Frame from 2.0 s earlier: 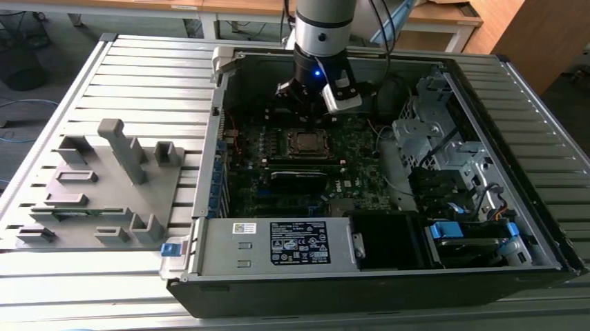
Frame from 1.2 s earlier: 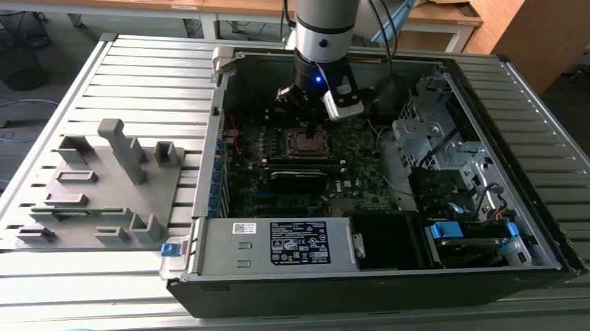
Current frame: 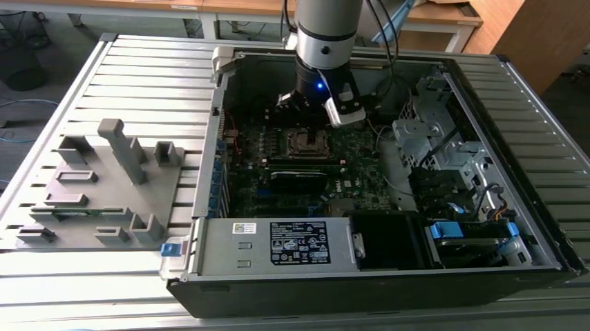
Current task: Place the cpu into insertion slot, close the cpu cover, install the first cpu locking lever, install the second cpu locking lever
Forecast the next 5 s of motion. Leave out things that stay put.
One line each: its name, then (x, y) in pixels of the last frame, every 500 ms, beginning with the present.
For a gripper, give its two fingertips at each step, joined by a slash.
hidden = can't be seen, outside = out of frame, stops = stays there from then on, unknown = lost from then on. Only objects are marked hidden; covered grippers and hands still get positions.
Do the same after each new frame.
gripper: (315, 141)/(314, 141) (315, 144)/(315, 144) (315, 147)/(315, 147) (314, 148)/(314, 148) (313, 148)/(313, 148) (313, 149)/(313, 149) (312, 148)/(312, 148) (312, 148)/(312, 148) (309, 149)/(309, 149) (308, 150)/(308, 150) (307, 153)/(307, 153)

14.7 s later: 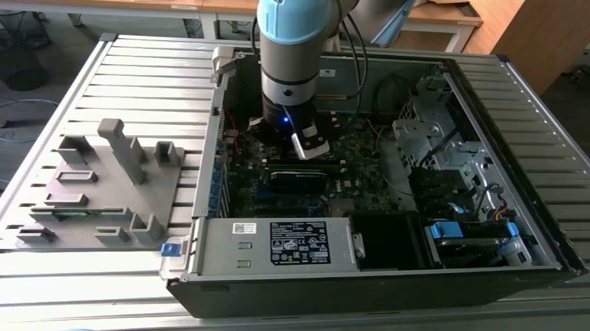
gripper: (289, 157)/(289, 157) (289, 157)/(289, 157) (290, 153)/(289, 153) (290, 150)/(290, 150) (290, 150)/(290, 150) (296, 149)/(296, 149) (302, 149)/(302, 149) (304, 148)/(304, 148) (304, 143)/(304, 143) (304, 141)/(304, 141) (308, 140)/(308, 140)

